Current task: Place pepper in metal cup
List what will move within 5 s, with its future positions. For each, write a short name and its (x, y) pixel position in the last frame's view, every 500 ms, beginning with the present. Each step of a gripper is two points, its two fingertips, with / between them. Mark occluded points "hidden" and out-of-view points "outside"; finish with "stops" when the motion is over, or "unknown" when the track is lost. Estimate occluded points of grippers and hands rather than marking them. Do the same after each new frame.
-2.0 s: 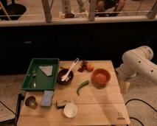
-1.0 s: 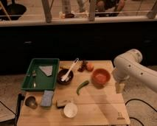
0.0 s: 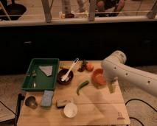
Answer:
robot's right gripper: (112, 93)/(105, 77) (108, 91)/(99, 76) (106, 90)/(96, 76) (103, 88)/(92, 75) (101, 88)/(89, 76) (99, 87)/(87, 76) (97, 87)/(84, 77) (95, 87)/(83, 78) (93, 88)/(81, 79) (93, 90)/(81, 80) (93, 91)/(81, 81)

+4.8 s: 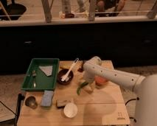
green pepper: (82, 87) (82, 87) (83, 88) (85, 89) (84, 88) (82, 88) (78, 88) (75, 89) (72, 91) (69, 93) (65, 96)
robot's right gripper: (93, 90)/(81, 81) (91, 90)/(82, 83) (89, 88)/(87, 86) (88, 85)/(87, 84) (88, 83)/(87, 82) (85, 82)/(84, 82) (82, 83)/(81, 83) (78, 84)/(77, 83) (74, 85)/(73, 85) (70, 88)/(68, 88) (65, 90)/(64, 90)

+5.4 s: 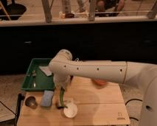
green pepper: (62, 97) (58, 98) (55, 98) (50, 98) (46, 98) (42, 98) (40, 99) (38, 100) (36, 101) (36, 101) (35, 102)
robot's right gripper: (63, 91)/(61, 91) (58, 92)/(57, 92) (54, 91)/(52, 91) (49, 91)/(48, 91) (45, 91)/(43, 91) (41, 92)/(39, 92) (38, 94)/(36, 94) (35, 95)/(34, 95) (34, 96)/(32, 96) (33, 97)/(32, 97) (32, 98)/(31, 98)

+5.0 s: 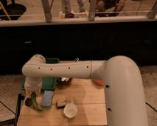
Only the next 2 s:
green pepper: (35, 102) (36, 103) (36, 104) (37, 104) (38, 104)
robot's right gripper: (32, 98)/(31, 98) (32, 99)/(31, 99) (33, 100)/(32, 100) (34, 100)/(33, 101) (35, 100)/(34, 101)

